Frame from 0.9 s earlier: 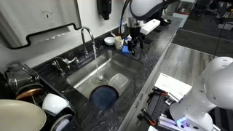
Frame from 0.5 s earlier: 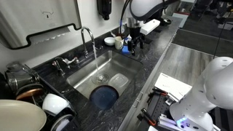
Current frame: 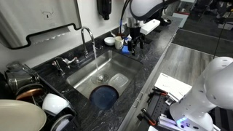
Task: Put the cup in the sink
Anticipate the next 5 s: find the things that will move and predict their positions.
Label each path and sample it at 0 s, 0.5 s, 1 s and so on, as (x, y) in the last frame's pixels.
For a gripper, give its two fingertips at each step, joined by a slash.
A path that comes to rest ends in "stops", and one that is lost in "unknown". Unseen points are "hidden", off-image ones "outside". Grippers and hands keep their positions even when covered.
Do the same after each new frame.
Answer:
gripper: (141, 48)/(134, 55) (136, 49)/(128, 54) (129, 46)/(121, 49) (126, 41)/(118, 43) (125, 41)/(118, 44) (125, 43)/(117, 45) (125, 45)/(119, 46) (123, 46)/(121, 46) (122, 46)/(120, 46) (122, 45)/(120, 45) (125, 48)/(123, 49)

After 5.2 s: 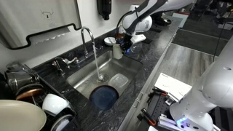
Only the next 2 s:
cream mug with utensil: (118, 51) (116, 60) (116, 63) (118, 66) (118, 66)
gripper: (125, 53)/(123, 53) (123, 61)/(122, 62) (123, 65)/(122, 66) (124, 67)/(123, 68) (129, 66)/(125, 70)

